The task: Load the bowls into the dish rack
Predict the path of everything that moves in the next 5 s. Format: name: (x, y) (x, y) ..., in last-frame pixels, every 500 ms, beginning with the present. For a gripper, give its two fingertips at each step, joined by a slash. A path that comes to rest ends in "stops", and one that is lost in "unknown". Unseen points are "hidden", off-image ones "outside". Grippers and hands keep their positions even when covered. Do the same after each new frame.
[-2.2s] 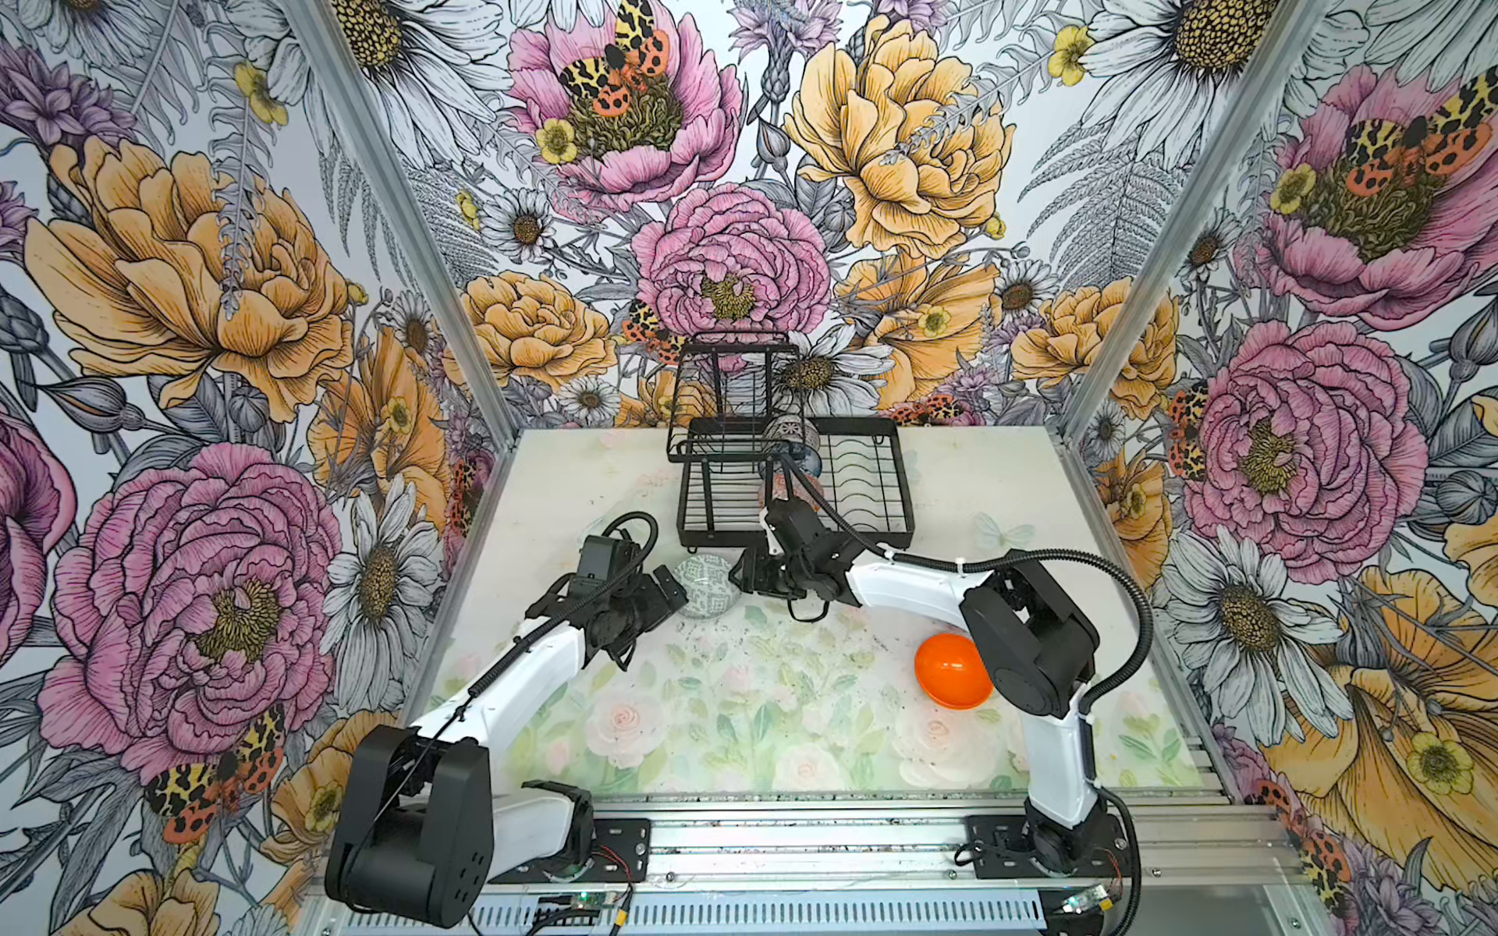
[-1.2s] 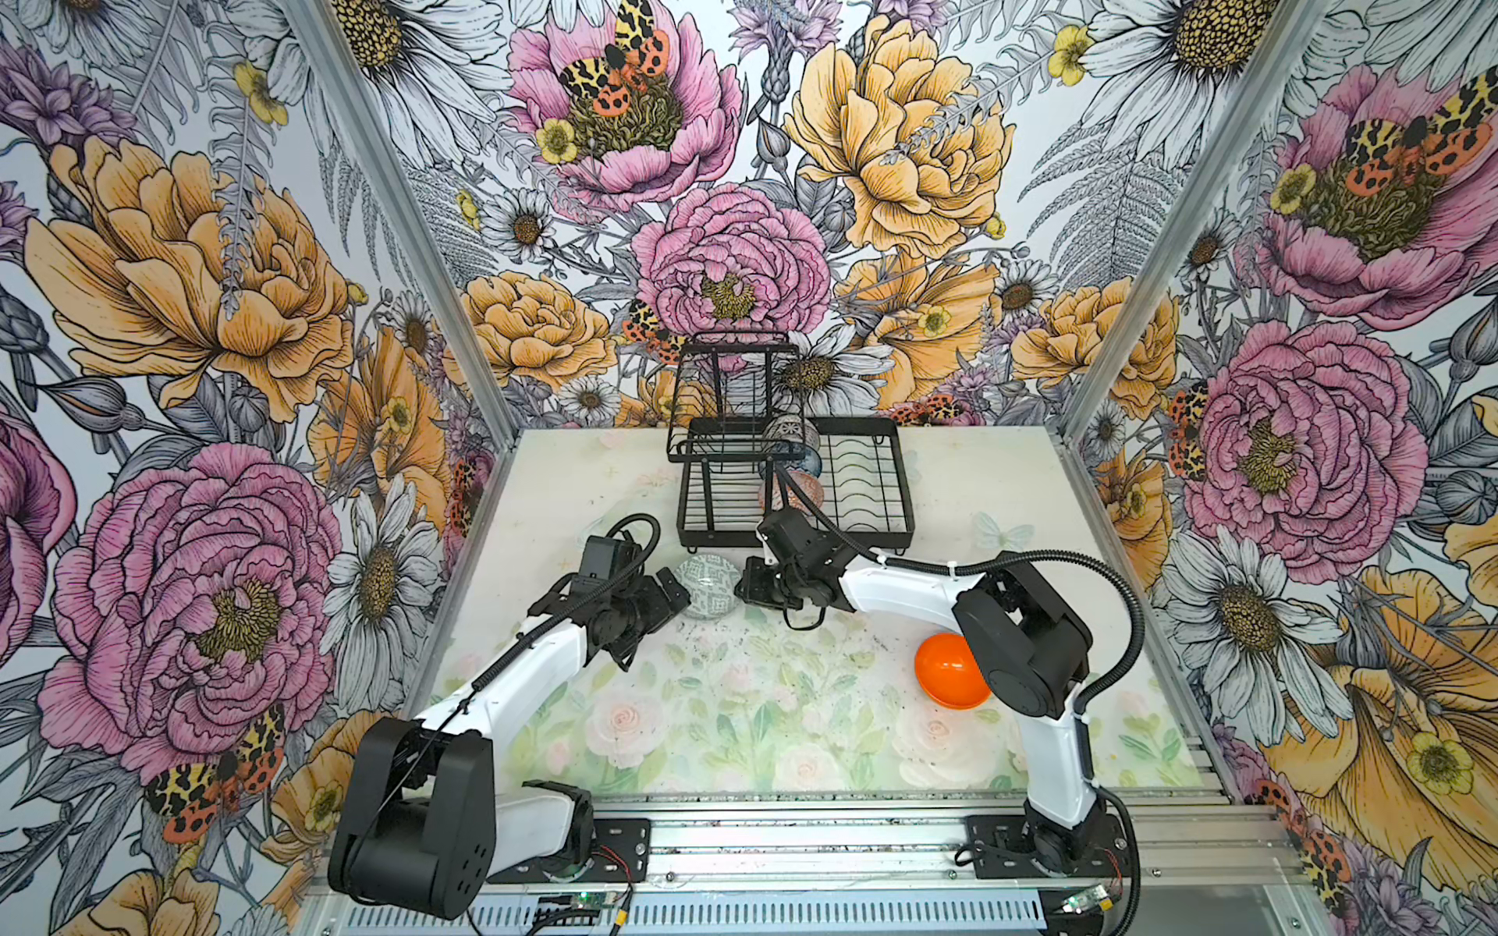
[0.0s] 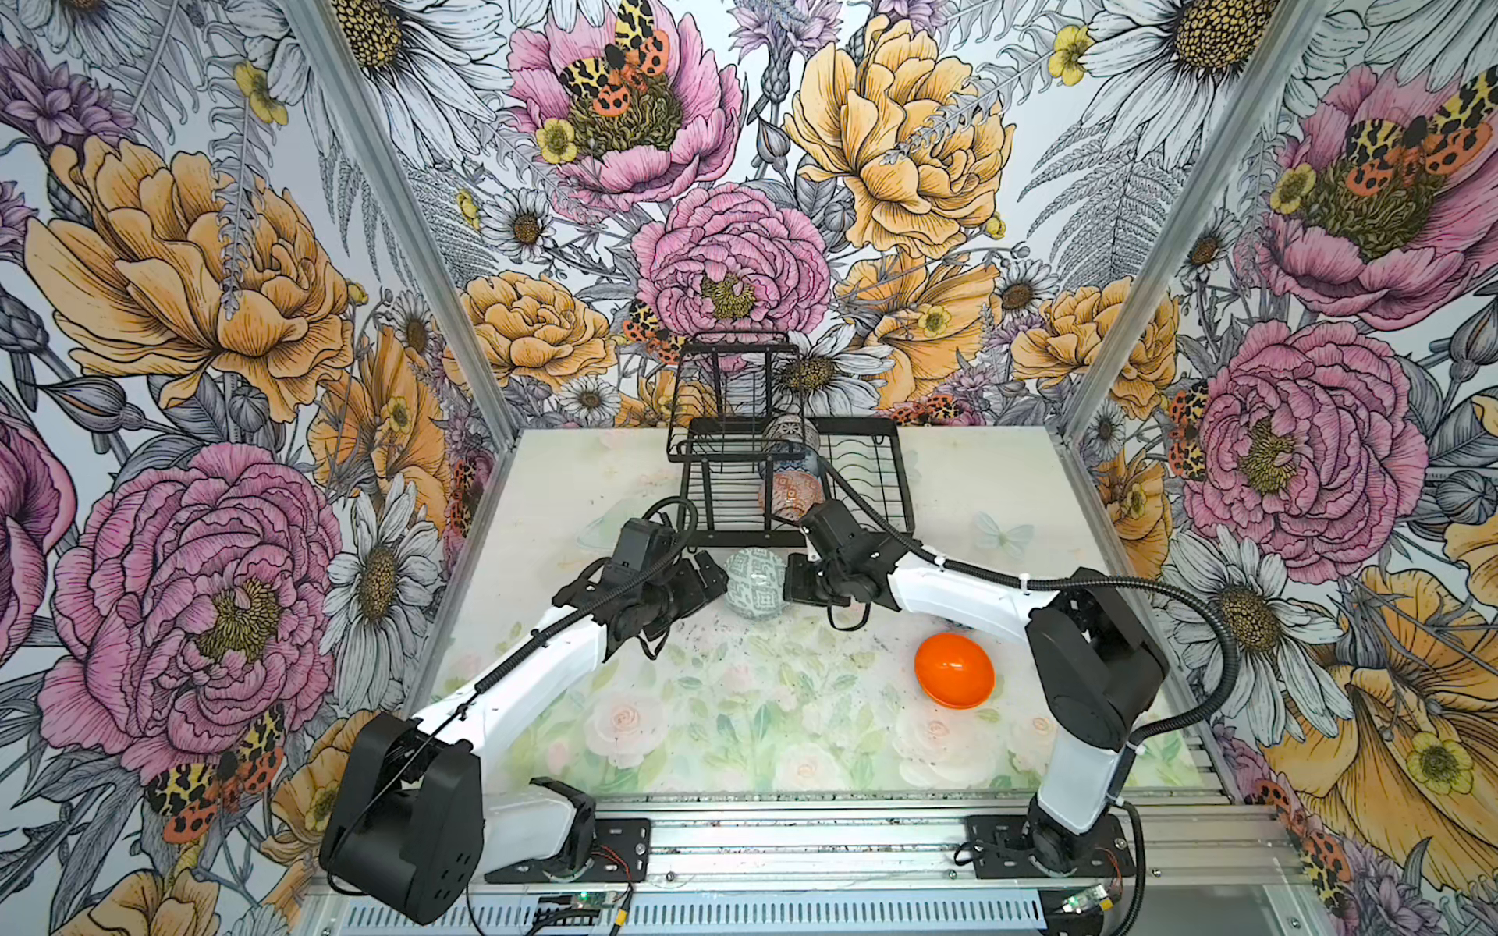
pale green patterned bowl: (754, 580) (784, 557) (789, 557) (792, 556) (795, 546) (794, 523) (805, 474) (772, 403) (751, 359) (754, 346) (775, 356)
left gripper: (707, 555)/(728, 583) (758, 524)/(775, 557) (755, 532)/(770, 558) (759, 542)/(769, 563) (763, 537)/(772, 559) (762, 519)/(771, 542) (772, 477)/(783, 497) (740, 416)/(754, 428) (719, 379)/(735, 385) (723, 367)/(740, 372) (747, 367)/(765, 372)
right gripper: (786, 571)/(782, 592) (814, 548)/(812, 569) (822, 548)/(820, 569) (825, 545)/(822, 567) (830, 527)/(828, 553) (840, 482)/(836, 510) (872, 393)/(875, 429) (878, 292)/(894, 339) (844, 256)/(861, 307) (791, 257)/(805, 307) (775, 278)/(791, 325)

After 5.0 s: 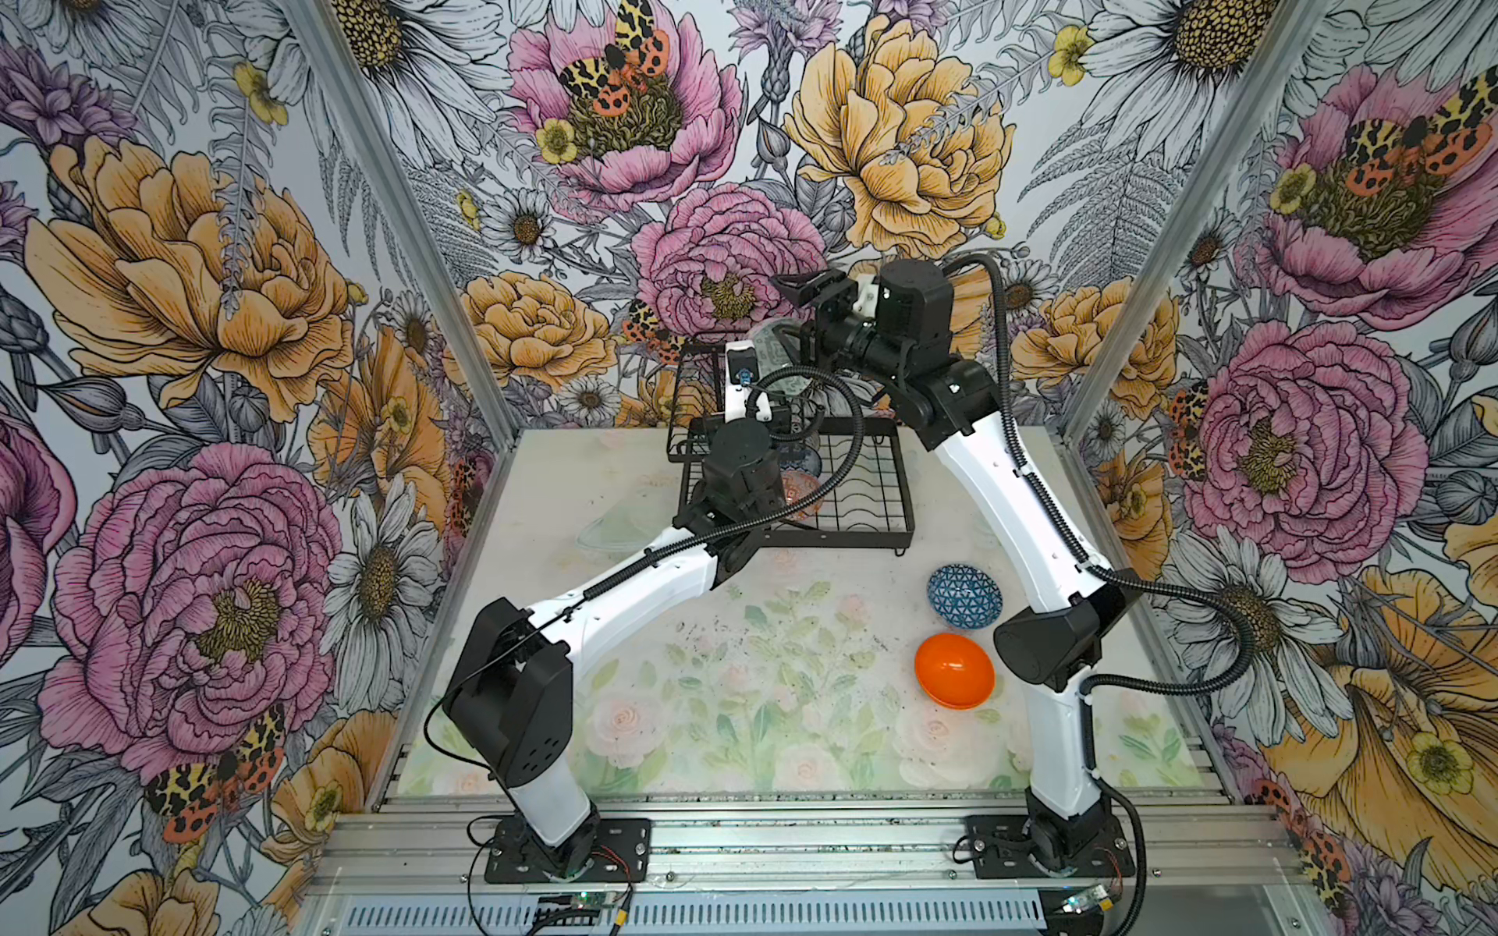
pale green patterned bowl: (775, 356) (779, 353) (779, 353) (782, 355) (802, 364) (841, 376) (870, 386) (873, 395) (861, 409) (848, 426) (843, 438)
left gripper: (747, 367)/(765, 372) (756, 365)/(775, 370) (758, 364)/(779, 370) (757, 364)/(785, 372) (756, 378)/(796, 387) (764, 405)/(810, 417) (782, 426)/(826, 442) (785, 425)/(821, 444) (768, 415)/(802, 434) (759, 406)/(792, 427) (754, 400)/(787, 421)
right gripper: (775, 278)/(791, 325) (777, 298)/(789, 337) (776, 310)/(785, 339) (777, 318)/(786, 340) (803, 329)/(813, 350) (848, 342)/(857, 362) (883, 361)/(890, 379) (890, 378)/(894, 396) (875, 392)/(880, 411) (858, 412)/(862, 431) (851, 424)/(856, 442)

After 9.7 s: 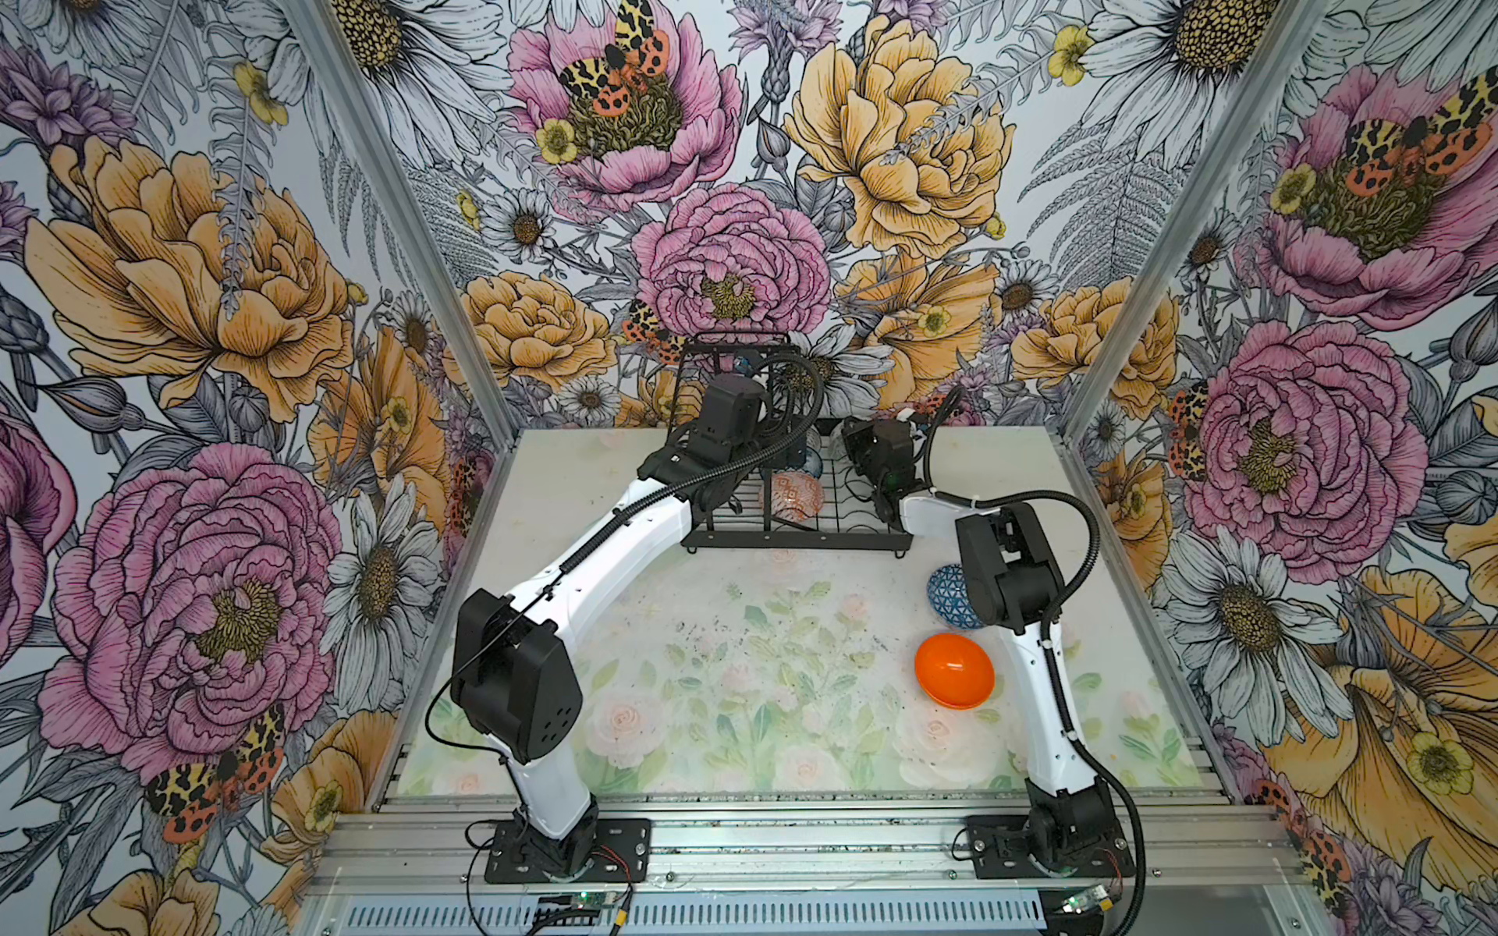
left gripper: (751, 393)/(782, 414) (754, 393)/(784, 414) (755, 393)/(786, 414) (756, 393)/(786, 414) (759, 392)/(789, 413) (769, 391)/(798, 412) (803, 409)/(828, 431) (838, 448)/(858, 471) (864, 475)/(880, 498) (914, 500)/(924, 527) (934, 510)/(940, 538)
right gripper: (840, 435)/(845, 454) (845, 433)/(850, 452) (845, 433)/(850, 452) (846, 430)/(851, 449) (851, 423)/(856, 441) (857, 415)/(862, 435) (866, 403)/(871, 431) (879, 395)/(882, 429) (903, 414)/(903, 447) (947, 511)/(940, 539) (967, 570)/(956, 597)

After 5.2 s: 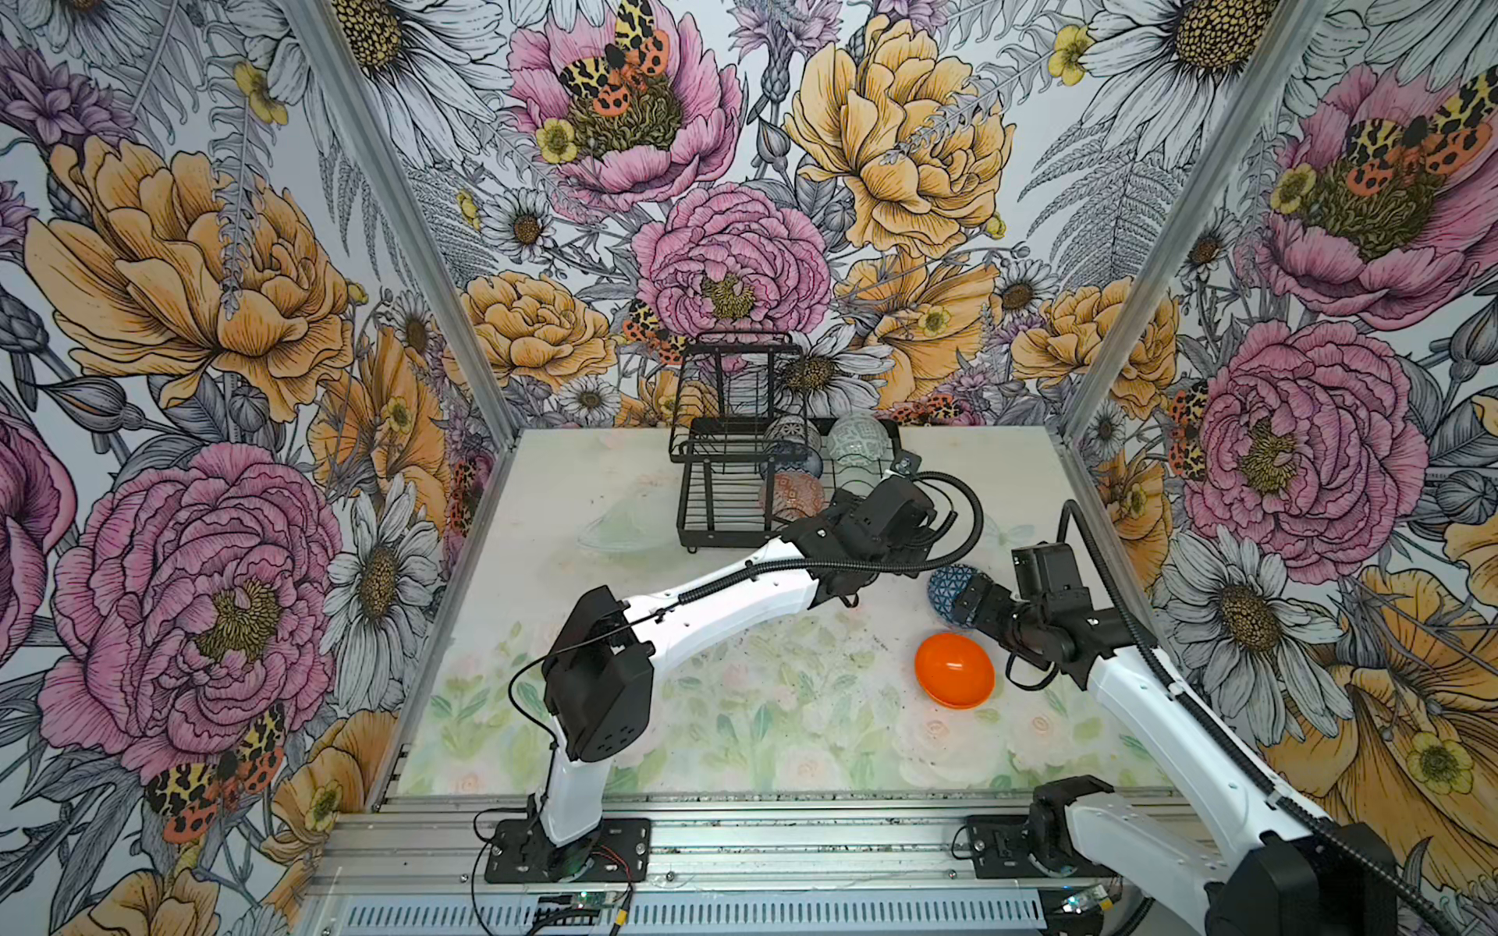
blue patterned bowl: (964, 594) (964, 594) (964, 594) (964, 594) (964, 588) (959, 554) (947, 505) (930, 456) (908, 445) stops
left gripper: (934, 510)/(939, 538) (932, 510)/(936, 538) (922, 506)/(927, 536) (916, 504)/(923, 534) (914, 498)/(922, 529) (906, 485)/(919, 515) (900, 461)/(913, 491) (895, 435)/(905, 466) (887, 435)/(901, 468) (879, 436)/(893, 466) (875, 441)/(885, 466)
right gripper: (969, 583)/(957, 611) (983, 564)/(978, 594) (991, 572)/(982, 600) (992, 575)/(985, 600) (990, 571)/(983, 589) (988, 546)/(981, 565) (979, 502)/(972, 520) (962, 454)/(956, 473) (941, 445)/(936, 463) stops

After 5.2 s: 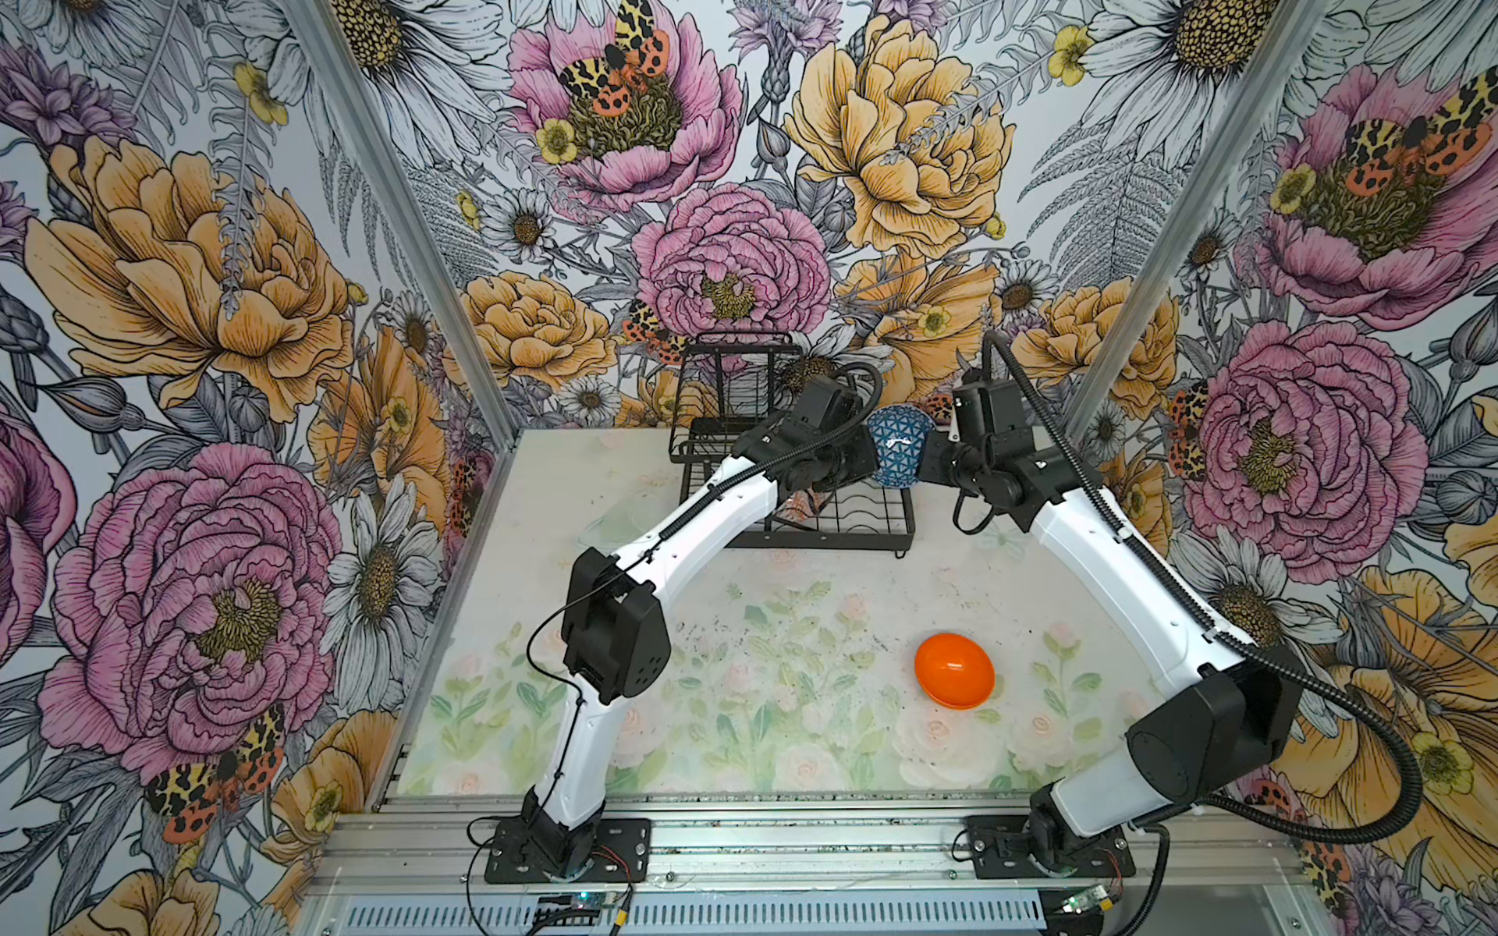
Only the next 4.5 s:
blue patterned bowl: (896, 445) (893, 442) (890, 409) (879, 383) (868, 356) (873, 363) (875, 368) (875, 371) (875, 372) (880, 382)
left gripper: (873, 442)/(882, 466) (867, 441)/(877, 460) (861, 414)/(871, 433) (852, 391)/(865, 405) (843, 367)/(859, 377) (847, 372)/(863, 381) (850, 376)/(867, 385) (849, 379)/(869, 387) (845, 379)/(873, 388) (845, 391)/(881, 403)
right gripper: (927, 447)/(922, 468) (936, 422)/(929, 456) (948, 386)/(943, 424) (926, 325)/(932, 370) (903, 264)/(920, 316) (896, 275)/(914, 326) (889, 290)/(907, 337) (883, 311)/(897, 346) (878, 323)/(890, 349) (889, 343)/(898, 364)

